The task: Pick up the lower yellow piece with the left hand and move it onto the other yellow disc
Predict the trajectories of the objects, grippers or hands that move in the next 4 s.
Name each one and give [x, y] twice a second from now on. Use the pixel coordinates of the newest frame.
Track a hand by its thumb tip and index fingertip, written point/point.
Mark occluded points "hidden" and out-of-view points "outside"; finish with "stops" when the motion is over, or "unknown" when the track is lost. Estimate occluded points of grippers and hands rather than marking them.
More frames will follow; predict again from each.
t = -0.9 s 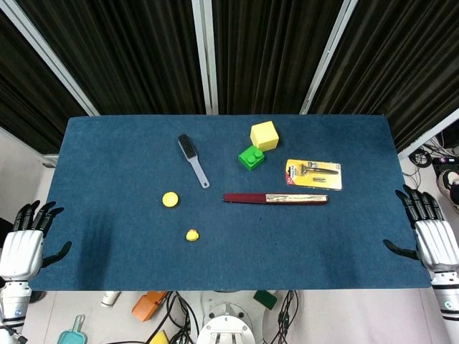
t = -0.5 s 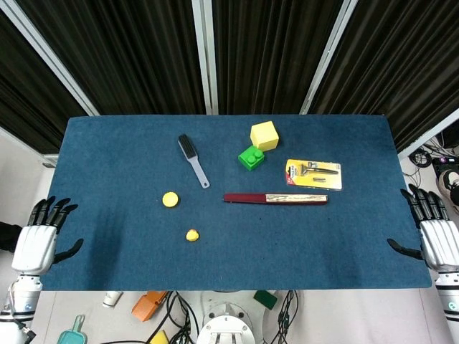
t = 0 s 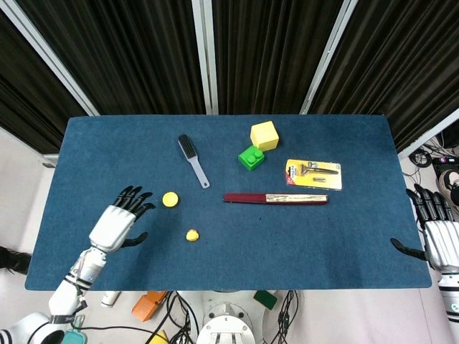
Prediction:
small yellow piece: [192, 235] [192, 235] [192, 235] [191, 234] [183, 216] [173, 200] stops
left hand: [147, 234]/[155, 206] [180, 237]/[191, 215] [188, 242]/[198, 223] [188, 240]/[195, 225] [179, 221]/[184, 207] [171, 206]/[173, 192] [169, 205]/[171, 191] [167, 205]/[172, 186] [128, 204]/[127, 173]

